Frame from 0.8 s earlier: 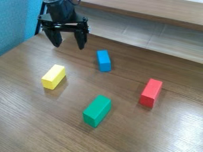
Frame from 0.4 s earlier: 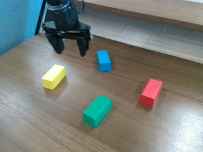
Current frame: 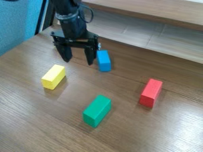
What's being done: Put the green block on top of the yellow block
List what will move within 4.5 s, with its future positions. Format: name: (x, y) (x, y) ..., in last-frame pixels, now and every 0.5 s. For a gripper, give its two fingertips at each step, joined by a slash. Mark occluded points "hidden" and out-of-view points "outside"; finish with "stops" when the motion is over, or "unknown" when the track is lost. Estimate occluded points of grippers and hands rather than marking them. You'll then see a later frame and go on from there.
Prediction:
green block: (97, 111) (97, 111) (97, 111) (97, 112) (94, 111) (73, 81) (58, 68) (53, 66) (51, 67) (50, 69)
black robot gripper: (68, 62)/(90, 65) (78, 84)/(101, 90) (88, 103)/(110, 112) (86, 113)/(104, 121) (83, 115)/(99, 122) (63, 87)/(79, 91) (49, 76)/(65, 78) (43, 73)/(61, 74) (40, 74)/(60, 75) (38, 75)/(60, 75)

